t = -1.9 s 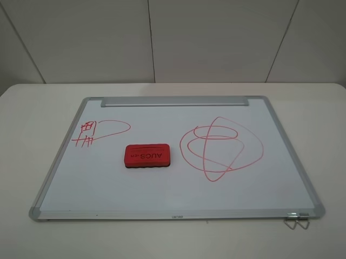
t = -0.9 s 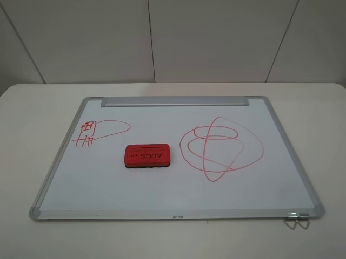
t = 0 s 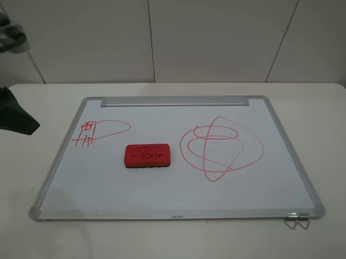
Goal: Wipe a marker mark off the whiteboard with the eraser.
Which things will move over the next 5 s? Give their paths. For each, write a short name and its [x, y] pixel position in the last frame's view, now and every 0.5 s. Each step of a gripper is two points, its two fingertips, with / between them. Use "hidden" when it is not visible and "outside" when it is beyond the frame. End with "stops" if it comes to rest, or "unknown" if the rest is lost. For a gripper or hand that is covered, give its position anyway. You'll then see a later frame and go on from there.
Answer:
red whiteboard eraser: [147, 156] [147, 156] [147, 156] [147, 156] [147, 156] [147, 156] [147, 156] [147, 156] [148, 156] [142, 151] [134, 145]
black robot gripper: [36, 130]/[26, 119] [83, 145]/[78, 127] [130, 160]/[130, 136] [136, 164]/[136, 139] [142, 167]/[142, 142] [146, 169]/[146, 144] [148, 170]/[147, 145] [149, 170]/[148, 146] [146, 171]/[146, 146] [144, 162]/[136, 143] [142, 152]/[126, 138]

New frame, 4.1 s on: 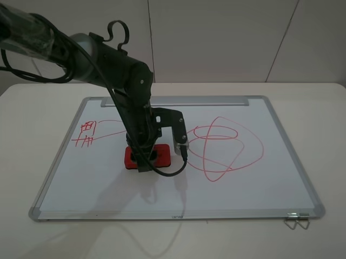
red whiteboard eraser: [148, 156] [140, 150] [133, 144] [122, 138] [107, 130] [91, 124] [88, 125] [106, 128] [128, 130] [130, 133] [111, 136]
black robot gripper: [145, 171]/[145, 146] [143, 161]/[135, 142] [142, 150]/[124, 137] [134, 141]/[111, 133] [118, 134]/[94, 127] [103, 126]/[78, 123] [100, 128]/[75, 124] [117, 131]/[93, 126] [139, 134]/[116, 127] [140, 138]/[118, 130] [122, 141]/[99, 133]

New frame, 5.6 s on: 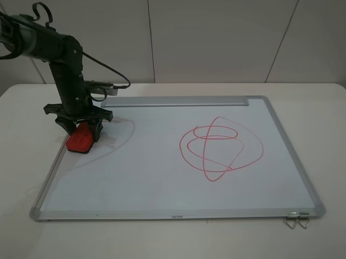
red whiteboard eraser: [84, 136] [110, 129] [137, 130] [122, 126] [105, 128] [89, 131] [88, 140] [88, 152] [87, 150] [87, 127] [85, 129]
black robot gripper: [96, 141]/[72, 134] [122, 133]/[99, 127] [147, 135]/[126, 126] [132, 130]/[110, 124] [117, 132]/[94, 127] [102, 133]/[77, 130] [101, 143]/[75, 140] [102, 155]/[75, 153] [100, 153]/[74, 151] [100, 129]/[74, 127] [98, 131]/[72, 130]

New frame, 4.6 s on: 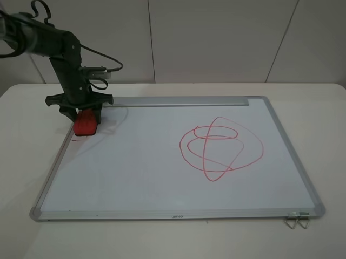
red whiteboard eraser: [88, 120] [84, 133] [81, 145] [81, 147] [83, 135] [86, 124] [87, 117] [87, 117] [84, 126] [82, 135] [79, 144]
black robot gripper: [99, 122]/[75, 120] [97, 135]/[71, 133] [95, 147]/[67, 146] [94, 149]/[67, 149] [96, 137]/[70, 137] [98, 126]/[73, 125] [99, 120]/[75, 118] [99, 120]/[75, 117] [97, 129]/[72, 126] [95, 137]/[69, 136] [93, 146]/[65, 145]

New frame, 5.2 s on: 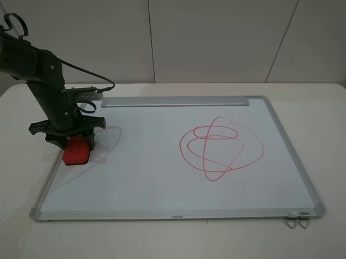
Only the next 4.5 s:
red whiteboard eraser: [78, 147] [76, 144] [72, 156] [72, 170] [77, 173] stops
black robot gripper: [92, 149]/[64, 148] [91, 147]/[61, 145] [87, 160]/[57, 156] [87, 174]/[56, 171] [92, 175]/[60, 174] [74, 138]/[34, 140] outside outside outside outside

